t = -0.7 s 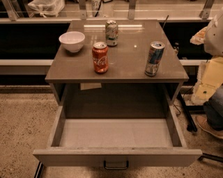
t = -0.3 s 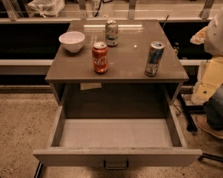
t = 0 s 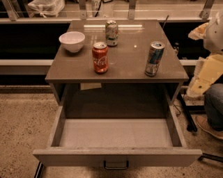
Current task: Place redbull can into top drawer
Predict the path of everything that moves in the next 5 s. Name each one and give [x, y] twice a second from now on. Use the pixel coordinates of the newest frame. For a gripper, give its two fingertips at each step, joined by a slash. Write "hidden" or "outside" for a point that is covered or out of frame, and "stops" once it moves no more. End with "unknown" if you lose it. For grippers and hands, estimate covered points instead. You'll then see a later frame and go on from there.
blue and silver Red Bull can: [154, 59] [154, 59] [154, 59] [154, 59] [154, 59] [154, 59] [154, 59] [154, 59] [155, 56] [156, 54] [147, 78]
robot gripper: [191, 95]/[189, 35] [185, 89]/[190, 33] [178, 86]/[188, 35] [171, 84]/[185, 39] [163, 83]/[182, 42] [156, 78]/[178, 47] [148, 74]/[170, 47] [144, 63]/[159, 47] [145, 55]/[156, 44] [146, 52]/[153, 42] [137, 75]/[141, 66]

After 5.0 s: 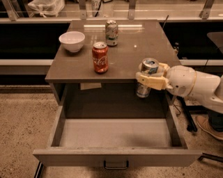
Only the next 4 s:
blue and silver Red Bull can: [147, 78] [145, 78] [141, 92] [137, 109] [137, 112] [135, 114] [136, 116] [138, 117] [138, 117]
robot gripper: [137, 75]/[141, 66] [136, 75]/[139, 66] [133, 91]/[135, 81] [130, 109]/[132, 100] [130, 113]/[131, 103] [128, 116]/[128, 106] [131, 124]/[131, 99] [135, 132]/[135, 92] [138, 132]/[138, 92]

